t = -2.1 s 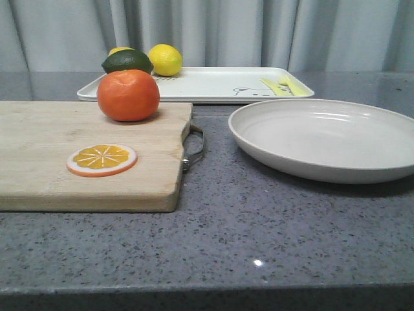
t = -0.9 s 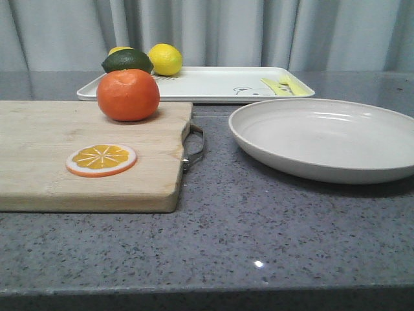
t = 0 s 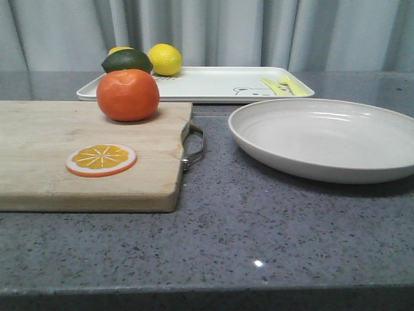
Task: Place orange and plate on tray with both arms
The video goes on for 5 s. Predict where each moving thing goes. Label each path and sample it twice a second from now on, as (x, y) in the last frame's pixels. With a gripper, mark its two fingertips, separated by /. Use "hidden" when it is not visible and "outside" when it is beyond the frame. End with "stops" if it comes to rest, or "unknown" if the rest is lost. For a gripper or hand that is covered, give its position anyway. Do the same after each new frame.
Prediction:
whole orange: (128, 95) (128, 95) (128, 95) (128, 95) (128, 95) (128, 95) (128, 95) (146, 73) (223, 77) (313, 102) (313, 118)
robot's left gripper: outside outside outside outside (81, 27)/(131, 18) (109, 79)/(156, 71) (113, 92)/(159, 86) (122, 91)/(158, 85) (214, 47)/(254, 36) (302, 103)/(351, 99) (300, 113)/(353, 110)

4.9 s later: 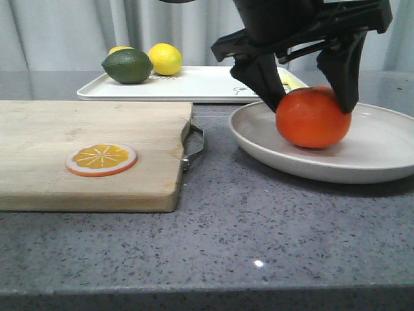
whole orange: (313, 117) (313, 121) (313, 121) (313, 121) (313, 121) (313, 121) (313, 121) (310, 120) (289, 104) (256, 71) (220, 47)
round white plate: (331, 140) (331, 140) (331, 140) (331, 140) (331, 140) (331, 140) (331, 140) (329, 139) (309, 121) (275, 84) (234, 60)
robot's left gripper: (301, 113)/(352, 110) (306, 96)/(362, 91) (300, 52)/(330, 49) outside outside outside outside outside outside outside outside
robot's right gripper: outside outside outside outside outside outside (399, 120)/outside (408, 125)/outside (408, 124)/(411, 124) (360, 66)/(363, 67) (302, 53)/(304, 54)

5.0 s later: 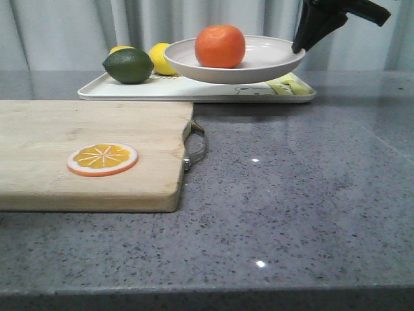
whole orange: (220, 47) (209, 58) (206, 64) (206, 68) (205, 72) stops
round white plate: (234, 60) (220, 68) (215, 73) (212, 76) (210, 79) stops
robot's right gripper: (302, 53)/(304, 54) (278, 66)/(280, 67) (270, 76)/(271, 77) (264, 74)/(274, 78) (282, 47)/(282, 47) outside outside outside outside outside outside

